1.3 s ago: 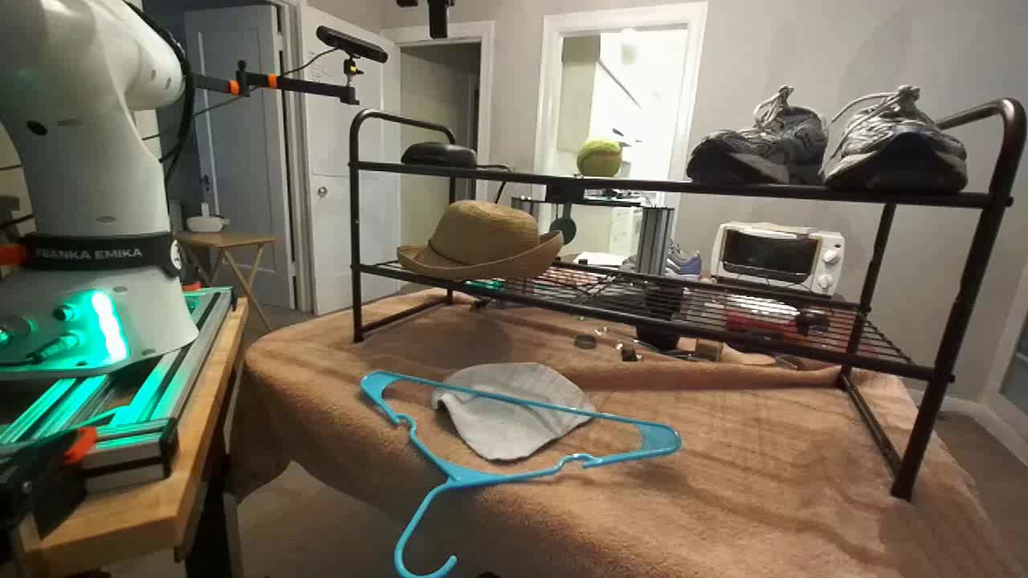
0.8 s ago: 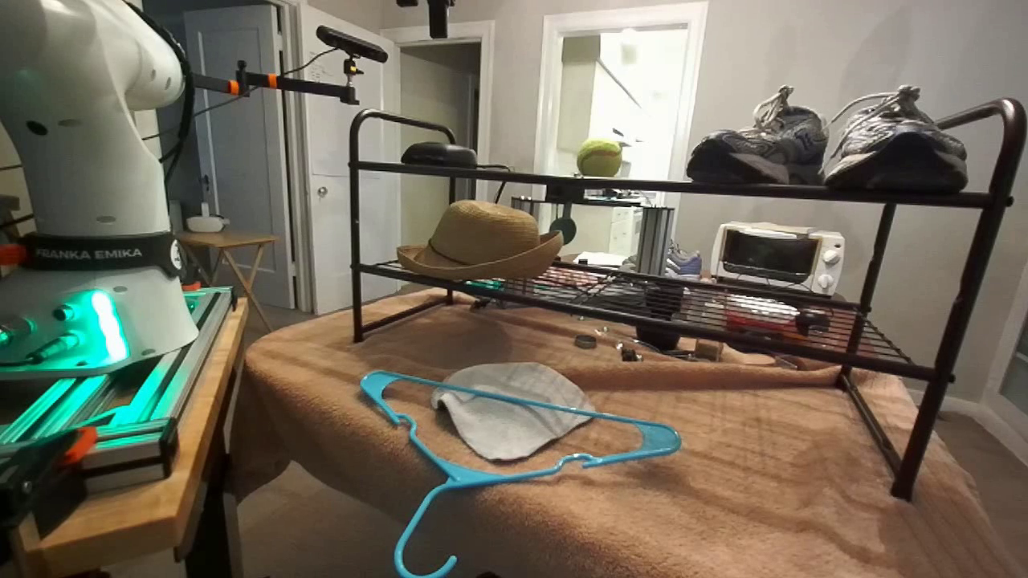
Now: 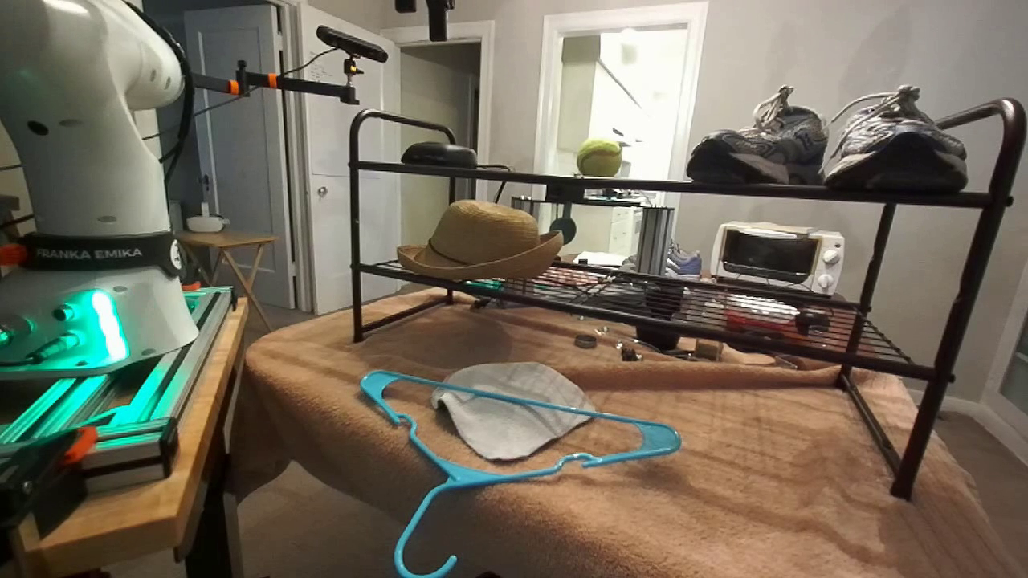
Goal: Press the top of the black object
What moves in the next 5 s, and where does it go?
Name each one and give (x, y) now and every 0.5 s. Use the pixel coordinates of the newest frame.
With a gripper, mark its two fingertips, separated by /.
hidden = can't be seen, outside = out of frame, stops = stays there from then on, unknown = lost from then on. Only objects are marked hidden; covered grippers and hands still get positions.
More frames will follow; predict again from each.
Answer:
gripper: (408, 13)/(437, 41) (380, 45)/(416, 63) (385, 70)/(415, 78) (389, 71)/(419, 78) (391, 84)/(414, 89) (414, 108)/(419, 109) (435, 115)/(435, 116) (438, 128)/(438, 128) (434, 138)/(434, 138) stops

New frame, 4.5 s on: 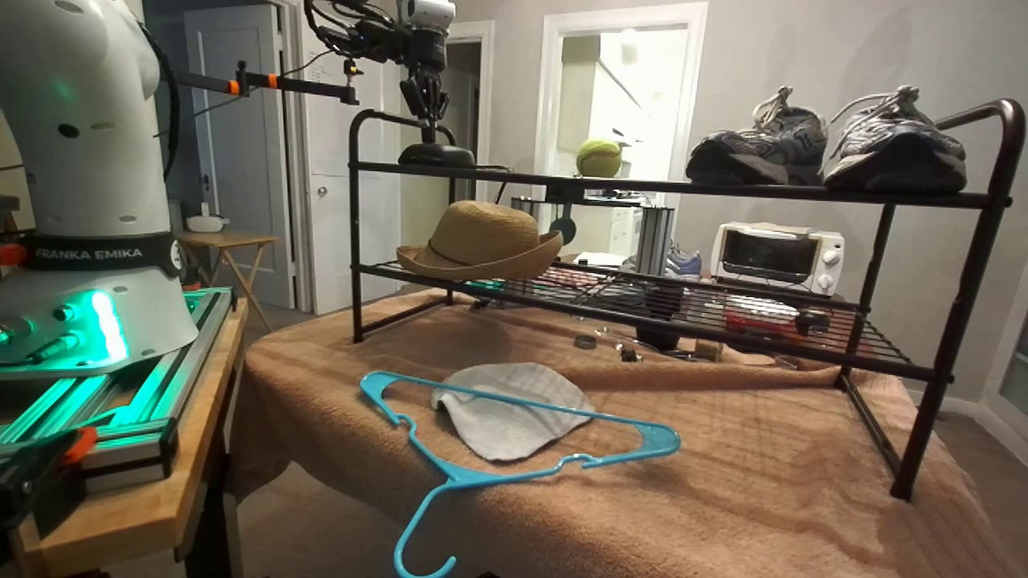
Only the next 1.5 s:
gripper: (429, 142)/(429, 142) (433, 140)/(434, 140) (441, 130)/(442, 130) (394, 49)/(402, 59)

